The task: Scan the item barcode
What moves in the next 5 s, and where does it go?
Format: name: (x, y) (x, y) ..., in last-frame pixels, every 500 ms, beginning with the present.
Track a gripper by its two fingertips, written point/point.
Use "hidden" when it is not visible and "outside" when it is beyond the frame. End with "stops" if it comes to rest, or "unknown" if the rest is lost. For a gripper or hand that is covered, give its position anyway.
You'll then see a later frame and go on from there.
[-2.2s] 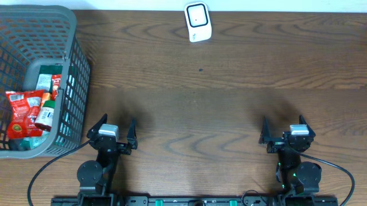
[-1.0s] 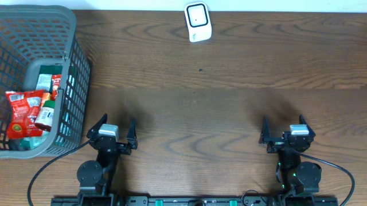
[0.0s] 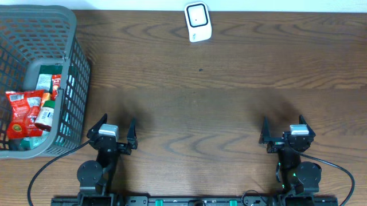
robot's left gripper: (107, 115)/(133, 119) (107, 115)/(133, 119) (107, 115)/(133, 119) (114, 115)/(139, 121) (108, 116)/(136, 128) (69, 69)/(106, 69) (50, 45)/(90, 44) outside/(26, 65) (16, 111)/(46, 92) (33, 116)/(59, 99) (32, 116)/(58, 99)

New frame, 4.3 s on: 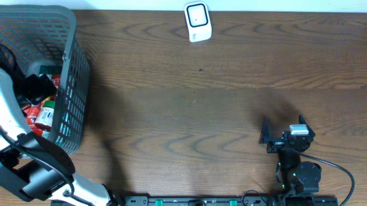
green-lidded jar: (46, 116) (46, 116) (46, 116) (49, 117) (49, 117) (39, 102) (20, 74) (95, 80) (145, 92) (195, 105) (203, 106)
robot's left gripper: (27, 114)/(55, 96) (32, 114)/(58, 97) (36, 121)/(62, 105) (42, 125)/(64, 110) (47, 126)/(65, 114) (32, 112)/(50, 99) outside/(19, 63) (106, 81)/(128, 80) (179, 95)/(197, 98) (199, 107)/(214, 111) (195, 106)/(213, 111)

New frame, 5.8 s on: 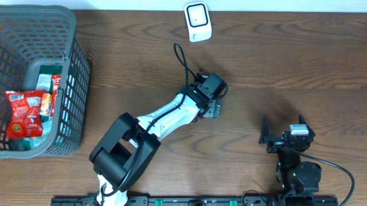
red snack pouch: (25, 113) (25, 113) (25, 113) hidden hidden (25, 113) (24, 113) (23, 113) (10, 99) (19, 67) (83, 72)
robot's left gripper: (188, 103)/(212, 107) (188, 98)/(213, 103) (169, 80)/(198, 85) (53, 53)/(91, 42) outside/(14, 68) (14, 104)/(35, 90) (26, 114)/(45, 102) (32, 109)/(34, 109) (10, 91)/(11, 90) (24, 61)/(26, 60) (106, 71)/(107, 71)

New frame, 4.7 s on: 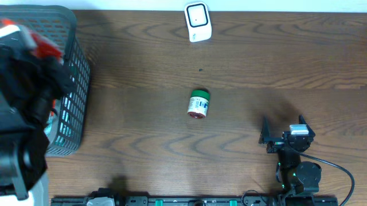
red snack pouch: (30, 51) (119, 86) (149, 105) (152, 110) (152, 110) (153, 112) (153, 112) (153, 114) (155, 118) (158, 119) (159, 119)
robot's left gripper: (54, 62)/(55, 61) (132, 84)/(134, 84) (153, 103)/(154, 103) (152, 93)/(167, 92) (160, 103)/(161, 103) (158, 116)/(162, 116) (148, 102)/(155, 101) (135, 115)/(141, 114) (138, 123)/(146, 121) (153, 105)/(159, 104) (166, 108)/(169, 108)

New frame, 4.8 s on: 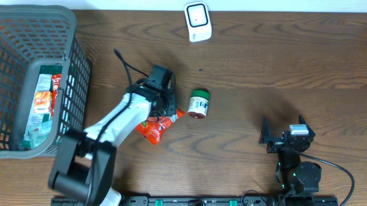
red snack pouch: (158, 119) (159, 118) (159, 117) (159, 116) (160, 115) (160, 114) (162, 117) (164, 118) (166, 118) (169, 119) (178, 120)
robot's left gripper: (165, 110)/(170, 109) (160, 102)/(166, 102) (160, 119)/(161, 119) (161, 125)/(162, 125) (151, 108)/(152, 108) (133, 106)/(134, 106) (150, 118)/(152, 118) (145, 109)/(147, 109) (149, 117)/(152, 116) (151, 114)/(154, 114) (161, 114)/(164, 114)

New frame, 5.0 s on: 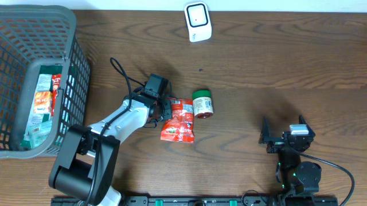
small orange packet: (44, 102) (44, 102) hidden (44, 102) (44, 103) (45, 103) (22, 86) (48, 104) (56, 109) stops
robot's left gripper: (161, 114)/(164, 114) (157, 114)/(163, 113) (117, 67)/(137, 61) (7, 78)/(31, 55) (24, 108)/(46, 89) (39, 108)/(52, 98) (12, 85)/(25, 71) (53, 74)/(70, 63) (29, 85)/(52, 67) (35, 109)/(50, 86) (49, 104)/(60, 86)

